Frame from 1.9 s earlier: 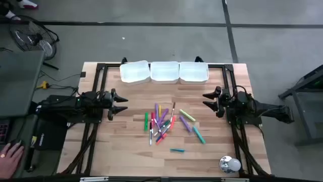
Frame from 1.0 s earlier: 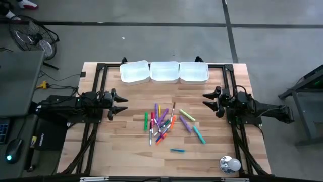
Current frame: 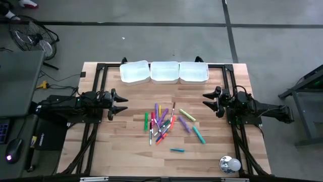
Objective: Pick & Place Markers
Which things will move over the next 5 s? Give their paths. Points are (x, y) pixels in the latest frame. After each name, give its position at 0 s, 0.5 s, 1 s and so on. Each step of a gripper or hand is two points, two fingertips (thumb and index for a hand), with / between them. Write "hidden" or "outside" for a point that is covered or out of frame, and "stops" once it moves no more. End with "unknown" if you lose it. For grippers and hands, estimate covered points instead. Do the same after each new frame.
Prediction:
robot's right gripper: (203, 102)/(203, 95) (203, 102)/(203, 95) (203, 102)/(203, 95) (203, 101)/(203, 95) (201, 101)/(203, 95) (191, 106)/(192, 100) (188, 115)/(190, 110) (189, 112)/(193, 106) (186, 115)/(191, 110) (186, 118)/(190, 112) (186, 119)/(190, 113)

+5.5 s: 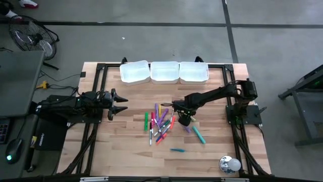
pale green highlighter: (187, 115) (187, 115) (188, 115) (188, 112) (190, 104) (192, 94) (194, 81) (194, 73) (194, 75) (194, 76) (193, 78)
hand on the left: outside outside outside outside outside outside outside (191, 180)/(198, 170) (188, 178)/(192, 168) stops
robot's right gripper: (186, 120)/(190, 114) (186, 119)/(189, 115) (188, 117)/(188, 116) (187, 113)/(188, 112) (188, 107)/(189, 106) (190, 92)/(191, 91) (194, 76)/(195, 75) (195, 74)/(195, 72) (195, 77)/(195, 75) stops

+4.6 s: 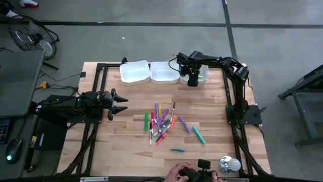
robot's right gripper: (194, 78)/(195, 76) (194, 79)/(195, 75) (194, 80)/(197, 76) (192, 99)/(195, 94) (200, 113)/(202, 108) (205, 126)/(209, 121) (201, 133)/(204, 129) (197, 138)/(201, 134) (197, 139)/(201, 135) (197, 139)/(201, 136) (198, 139)/(199, 138)

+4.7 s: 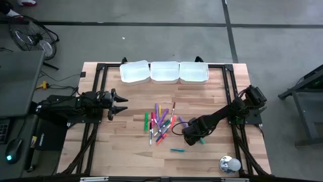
teal highlighter: (198, 135) (198, 134) (196, 127) (193, 108) (192, 89) (193, 80) (194, 73) (194, 71) (194, 72) (192, 78) (192, 78)
hand on the left: outside outside outside outside outside (192, 181)/(201, 180) (196, 181)/(202, 176) (195, 176)/(199, 170) (189, 170)/(192, 164) (187, 173)/(190, 168) (183, 180)/(193, 177)
hand on the right: outside outside outside outside outside outside (217, 179)/(217, 170) (215, 179)/(216, 170) (212, 177)/(213, 169) (209, 177)/(209, 169) outside
robot's right gripper: (197, 139)/(200, 137) (197, 138)/(199, 137) (195, 131)/(196, 130) (191, 109)/(192, 107) (190, 88)/(191, 87) (193, 81)/(193, 79) (193, 70)/(193, 68) (193, 68)/(193, 66) (195, 74)/(195, 73) (193, 79)/(192, 76) (191, 76)/(194, 71)

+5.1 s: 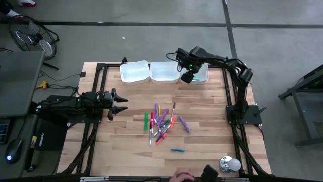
purple highlighter: (185, 124) (185, 124) (185, 124) (185, 124) (185, 124) (185, 124) (185, 124) (185, 124) (185, 123) (186, 117) (192, 96)
robot's right gripper: (191, 77)/(194, 72) (187, 95)/(190, 89) (189, 116)/(193, 111) (185, 125)/(190, 120) (182, 126)/(186, 122) (182, 128)/(187, 125) (183, 129)/(187, 126) (184, 128)/(186, 127) (184, 126)/(185, 125) (186, 119)/(188, 118) (193, 97)/(193, 95)

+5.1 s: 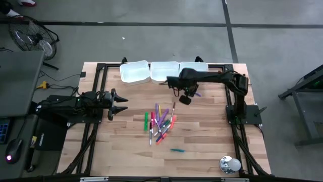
purple highlighter: (193, 92) (195, 80) (193, 75) (193, 74) (194, 73) (194, 71) stops
hand on the left: outside outside (186, 181)/(196, 179) (189, 181)/(199, 174) (192, 180)/(202, 171) (191, 181)/(201, 172) (191, 181)/(201, 173) outside outside outside outside
hand on the right: outside outside (210, 181)/(212, 176) (212, 180)/(213, 173) (214, 179)/(214, 170) (214, 179)/(215, 170) (215, 179)/(216, 169) outside outside outside outside
robot's right gripper: (193, 93)/(194, 91) (195, 81)/(196, 79) (193, 76)/(193, 75) (194, 74)/(194, 73) (193, 74)/(193, 72) (194, 74)/(194, 72) (194, 76)/(195, 71) (192, 81)/(193, 75) (184, 101)/(186, 95) (183, 125)/(184, 119) (181, 147)/(180, 140)

